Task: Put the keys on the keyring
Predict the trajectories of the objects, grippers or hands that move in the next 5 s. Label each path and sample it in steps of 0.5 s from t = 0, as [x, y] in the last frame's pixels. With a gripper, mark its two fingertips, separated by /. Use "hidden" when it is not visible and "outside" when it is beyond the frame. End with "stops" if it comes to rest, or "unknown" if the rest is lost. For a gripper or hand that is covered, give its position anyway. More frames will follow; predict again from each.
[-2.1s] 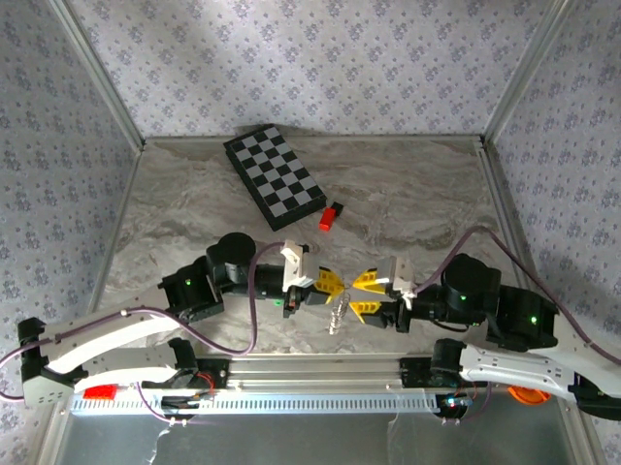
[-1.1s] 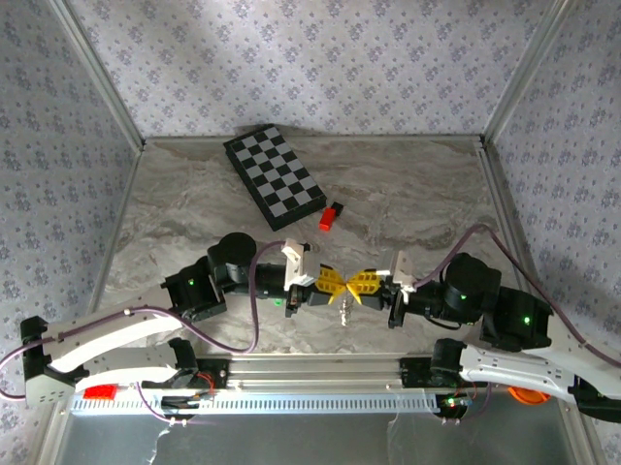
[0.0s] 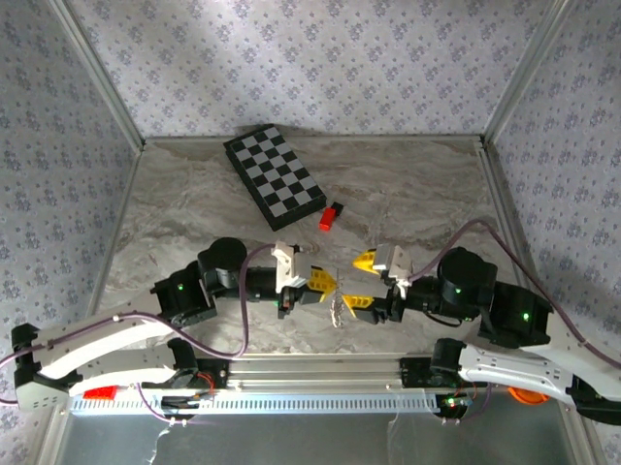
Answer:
metal keyring holder with rings: [338, 299] [319, 296] [279, 279] [259, 274] [255, 277] [250, 280] [247, 283] [252, 282] [251, 280] [249, 280] [257, 278]
key with green tag: [278, 294] hidden [278, 294] [278, 294] [278, 294] [278, 294] [278, 294] [277, 295] [281, 294] [316, 288] [332, 290]
robot's left gripper: [335, 283]/[335, 284] [316, 274]/[316, 274] [275, 256]/[275, 256] [248, 256]/[248, 257] [238, 260]/[238, 260] [237, 261]/[237, 261] [238, 262]/[238, 262] [239, 263]/[239, 263] [238, 263]/[238, 263] [239, 261]/[239, 261] [247, 258]/[248, 258]
robot's right gripper: [341, 295]/[351, 265] [335, 252]/[355, 227] [314, 245]/[339, 232] [294, 268]/[313, 257] [276, 282]/[287, 272] [272, 289]/[282, 280] [274, 293]/[281, 285] [278, 289]/[280, 286] [285, 287]/[285, 287] [333, 289]/[333, 289] [345, 293]/[345, 293]

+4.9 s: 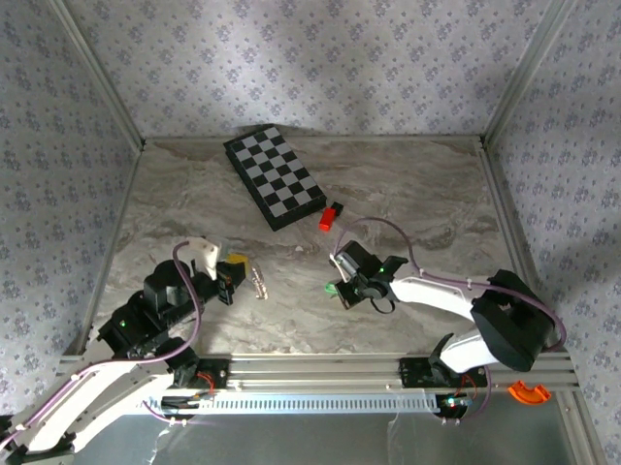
metal keyring holder with rings: [256, 278] [260, 277] [265, 277] [272, 285] stops
key with green tag: [332, 290] [334, 292] [334, 292] [337, 293] [337, 293] [337, 293] [337, 293] [338, 301] [339, 294] stops
robot's left gripper: [246, 258]/[246, 258] [249, 258]/[249, 258] [256, 259]/[256, 259] [265, 265]/[265, 265] stops
robot's right gripper: [344, 291]/[345, 291] [342, 295]/[350, 291] [343, 287]/[358, 281] [342, 287]/[353, 282] [342, 292]/[352, 287] [344, 293]/[350, 290] [346, 293]/[348, 292] [348, 301]/[348, 301] [346, 299]/[346, 299] stops

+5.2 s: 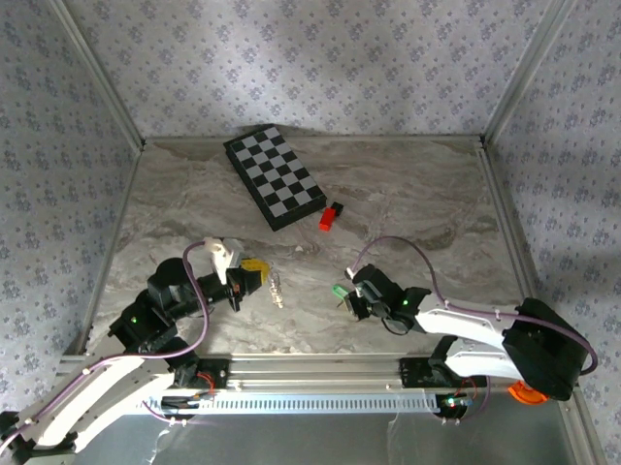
key with green tag: [341, 294] [341, 294] [341, 294] [341, 294] [341, 294] [341, 294] [341, 294] [341, 294] [338, 292] [333, 289] [324, 286]
robot's right gripper: [349, 298]/[353, 296] [348, 289]/[364, 284] [347, 294]/[365, 289] [344, 297]/[357, 293] [344, 298]/[353, 295] [345, 298]/[352, 296] [348, 296]/[352, 295] [348, 297]/[352, 296] [349, 297]/[351, 297] [343, 293]/[343, 293] [325, 284]/[325, 283]

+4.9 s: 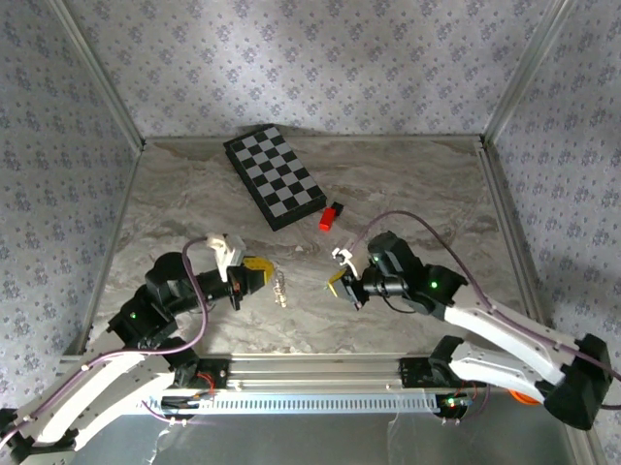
metal keyring holder with rings: [278, 286] [285, 296] [287, 306] [287, 309] [286, 302] [290, 298] stops
key with green tag: [329, 287] [313, 285] [311, 288] [310, 291] [306, 289] stops
robot's left gripper: [273, 265]/[273, 265] [282, 282]/[282, 282] [286, 288]/[286, 289] [286, 289]/[286, 289] [285, 283]/[285, 283] [289, 281]/[289, 281] stops
robot's right gripper: [330, 284]/[330, 284] [319, 278]/[319, 278] [318, 279]/[318, 279] [310, 289]/[310, 288] [308, 286]/[308, 285] [307, 284]/[307, 284] stops

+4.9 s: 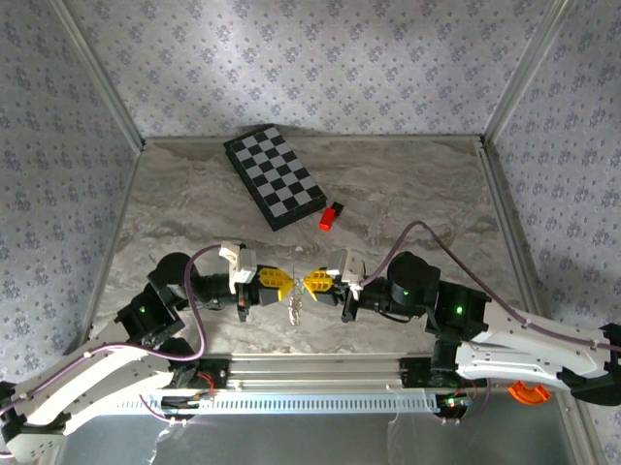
metal keyring holder with rings: [294, 296] [295, 296] [295, 296] [294, 296] [294, 297] [294, 298] [296, 299] [297, 299] [298, 297] [303, 299] [310, 301]
key with green tag: [301, 288] [303, 288] [301, 288] [299, 291] [299, 293] [300, 294] [302, 294] [303, 295] [304, 295] [308, 293] [315, 294]
robot's left gripper: [292, 280]/[292, 281] [292, 280]/[292, 280] [293, 280]/[293, 280] [293, 281]/[293, 281] [293, 282]/[293, 282] [294, 283]/[294, 283] [295, 283]/[295, 283] [295, 282]/[295, 282] [296, 282]/[296, 282] [301, 283]/[301, 284] [309, 283]/[309, 283]
robot's right gripper: [305, 282]/[305, 281] [306, 281]/[306, 281] [304, 282]/[304, 281] [301, 284]/[301, 284] [301, 286]/[301, 285] [300, 287]/[300, 287] [303, 288]/[303, 288] [305, 289]/[305, 288] [306, 290]/[307, 285] [329, 266]/[335, 253] [323, 274]/[327, 262]

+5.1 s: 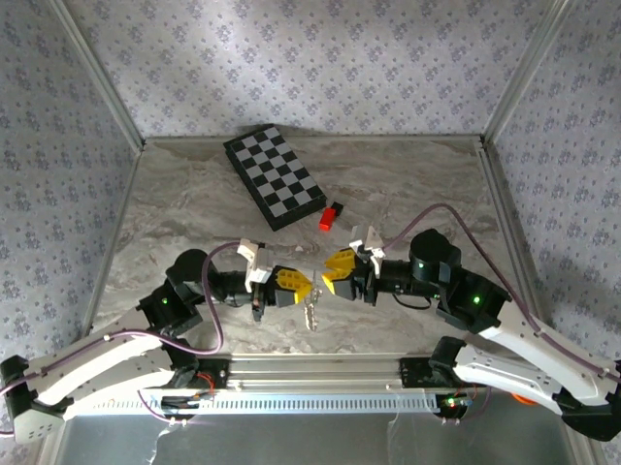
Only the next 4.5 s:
robot's left gripper: [311, 284]/[311, 284] [314, 285]/[314, 285] [315, 287]/[315, 287] [318, 287]/[318, 287] [320, 288]/[320, 288] [321, 290]/[321, 290] [321, 290]/[321, 291] [320, 290]/[320, 290] [314, 280]/[315, 289] [319, 287]/[320, 293]
robot's right gripper: [323, 276]/[326, 265] [324, 284]/[326, 273] [324, 294]/[327, 278] [324, 296]/[327, 281] [323, 295]/[324, 284] [325, 296]/[326, 284] [325, 293]/[326, 287] [325, 293]/[325, 293] [330, 290]/[330, 289] [326, 295]/[326, 295]

